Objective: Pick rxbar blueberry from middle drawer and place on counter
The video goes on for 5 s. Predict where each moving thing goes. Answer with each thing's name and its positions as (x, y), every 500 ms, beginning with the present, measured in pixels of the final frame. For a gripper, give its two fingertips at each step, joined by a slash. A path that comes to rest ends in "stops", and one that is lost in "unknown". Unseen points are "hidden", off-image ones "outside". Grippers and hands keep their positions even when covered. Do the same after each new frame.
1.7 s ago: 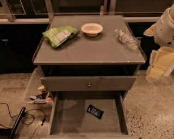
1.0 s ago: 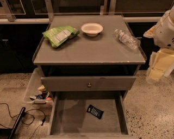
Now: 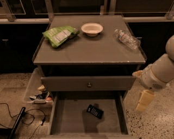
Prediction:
robot gripper with yellow fingers: (132, 74)/(138, 112) (127, 79)/(133, 116) (124, 85)/(127, 120) (122, 91)/(121, 123) (121, 94)/(117, 125) (119, 96)/(114, 125) (113, 96)/(108, 125) (108, 97)/(102, 124) (105, 99)/(99, 124) (102, 100)/(96, 124) (100, 103)/(95, 121)

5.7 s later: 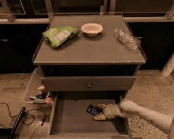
dark blue rxbar blueberry: (95, 112) (95, 111) (94, 112) (95, 114) (97, 113) (100, 110) (103, 101) (107, 90) (106, 81) (104, 73) (102, 64)
robot gripper with yellow fingers: (96, 106)/(92, 118) (96, 107)/(94, 115) (95, 108)/(94, 116) (96, 109)/(95, 117) (98, 109)/(97, 118) (100, 105)/(99, 115) (103, 96)/(103, 106) (106, 85)/(106, 96) (106, 75)/(106, 86) (104, 66)/(105, 78) (101, 57)/(103, 70)

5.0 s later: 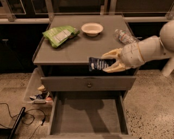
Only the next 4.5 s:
dark blue rxbar blueberry: (102, 64) (100, 57) (98, 49) (96, 43) (97, 41) (101, 43) (103, 45) (104, 46) (104, 48) (103, 51)
robot gripper with yellow fingers: (101, 57)/(103, 70) (99, 50)/(101, 62) (97, 43)/(98, 55) (96, 37)/(96, 48) (98, 35)/(97, 45) (101, 38)/(100, 46) (104, 40)/(102, 48) (105, 41)/(103, 49) (105, 41)/(103, 51) (105, 42)/(103, 53)

